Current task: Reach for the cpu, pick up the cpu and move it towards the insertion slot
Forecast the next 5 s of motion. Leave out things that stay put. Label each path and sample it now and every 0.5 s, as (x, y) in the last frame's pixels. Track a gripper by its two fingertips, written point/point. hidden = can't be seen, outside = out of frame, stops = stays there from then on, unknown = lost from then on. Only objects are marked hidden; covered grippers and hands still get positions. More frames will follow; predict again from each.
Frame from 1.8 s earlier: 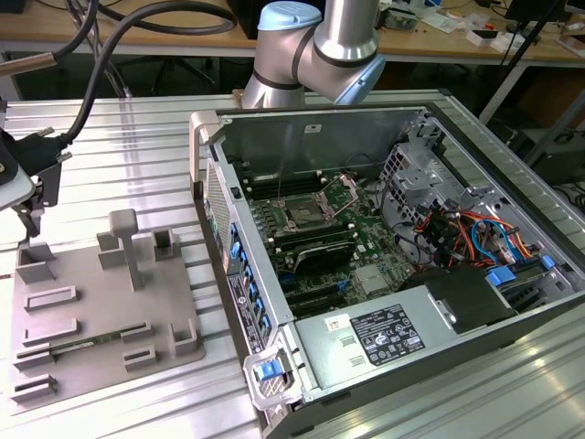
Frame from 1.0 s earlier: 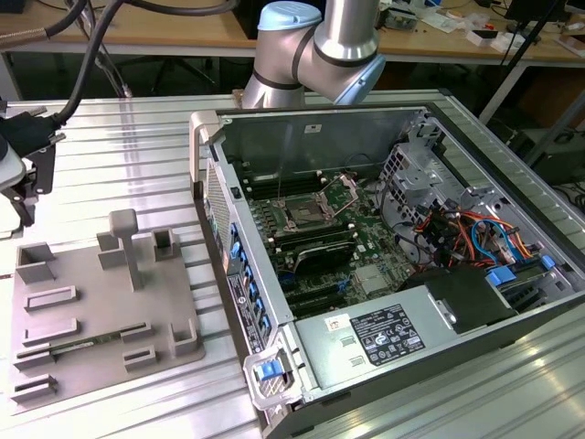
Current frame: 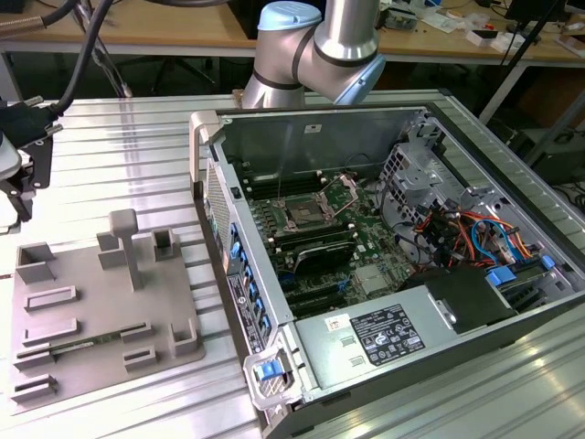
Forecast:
square silver CPU: (0, 216) (0, 214) (0, 213) (0, 212) (1, 212) (3, 210) (9, 210) (14, 209) (20, 209) (24, 207) (27, 206)
gripper: (25, 216)/outside (24, 214)/outside (24, 214)/outside (27, 213)/outside (32, 213)/outside (38, 212)/outside (44, 211)/outside (50, 210)/outside (55, 210)/outside (60, 209)/(2, 217) (61, 208)/(3, 215)

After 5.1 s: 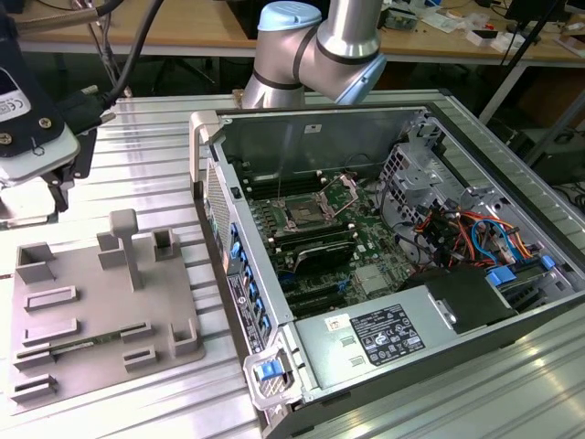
square silver CPU: (27, 206) (26, 205) (27, 204) (30, 203) (32, 202) (34, 202) (37, 201) (38, 201) (41, 201) (46, 199) (53, 198)
gripper: (60, 207)/(3, 215) (60, 205)/(1, 212) (60, 205)/(1, 212) (63, 204)/(5, 212) (65, 204)/(8, 211) (68, 204)/(10, 211) (71, 203)/(14, 211) (71, 203)/(14, 211) (71, 203)/(14, 210) (78, 202)/(21, 209) (84, 201)/(29, 208)

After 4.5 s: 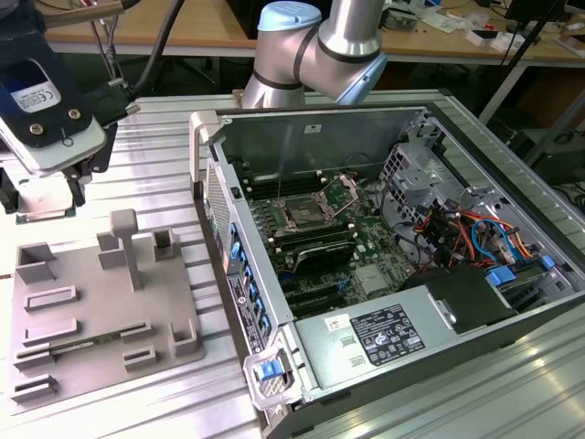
square silver CPU: (46, 199) (53, 198) (60, 197) (67, 196) (74, 196) (77, 195) (79, 195) (79, 195) (79, 195) (80, 195) (84, 194)
gripper: (78, 202)/(21, 209) (84, 201)/(29, 208) (91, 200)/(36, 207) (98, 200)/(43, 206) (104, 199)/(50, 206) (107, 198)/(53, 205) (108, 198)/(54, 205) (108, 198)/(54, 205) (108, 198)/(55, 205) (109, 198)/(56, 205) (113, 198)/(60, 204)

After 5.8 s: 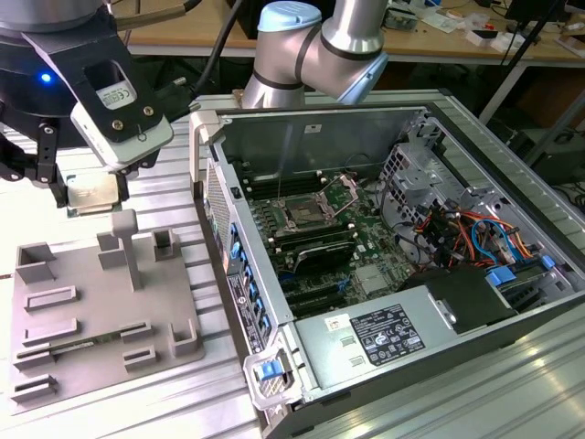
square silver CPU: (93, 193) (100, 192) (108, 190) (116, 189) (120, 189) (123, 188) (124, 186) (127, 185) (130, 184) stops
gripper: (121, 197)/(69, 203) (127, 196)/(75, 203) (136, 195)/(86, 202) (143, 195)/(93, 201) (149, 194)/(100, 200) (150, 193)/(101, 199) (150, 191)/(100, 197) (153, 190)/(104, 197) (156, 190)/(107, 196) stops

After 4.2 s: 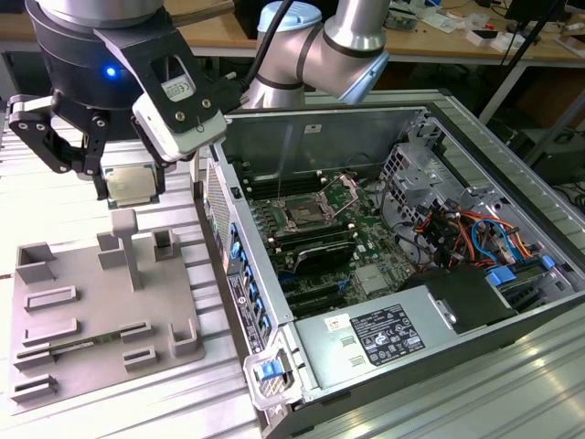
square silver CPU: (131, 184) (133, 184) (134, 184) (136, 184) (139, 184) (141, 184) (144, 184) (148, 183) stops
gripper: (157, 190)/(108, 196) (157, 190)/(108, 196) (159, 190)/(110, 196) (161, 189)/(113, 195) (163, 189)/(115, 195) (166, 189)/(118, 195) (169, 188)/(121, 194) (172, 188)/(125, 194) (174, 188)/(127, 194) stops

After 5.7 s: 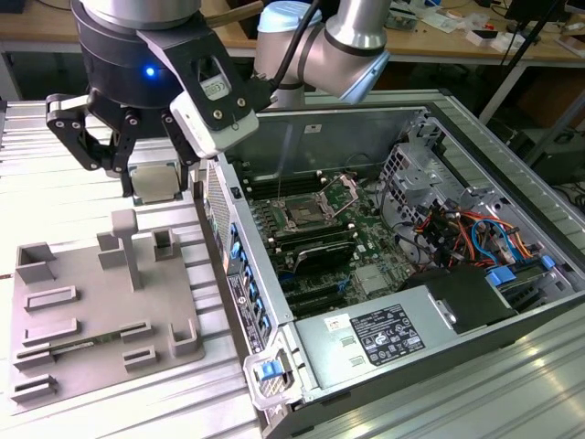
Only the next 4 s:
square silver CPU: (155, 183) (161, 182) (169, 183) (175, 183) (177, 183) (179, 183) stops
gripper: (179, 187)/(133, 193) (185, 187)/(138, 193) (193, 187)/(147, 192) (197, 187)/(152, 192) (199, 187)/(154, 193) (200, 187)/(156, 193) stops

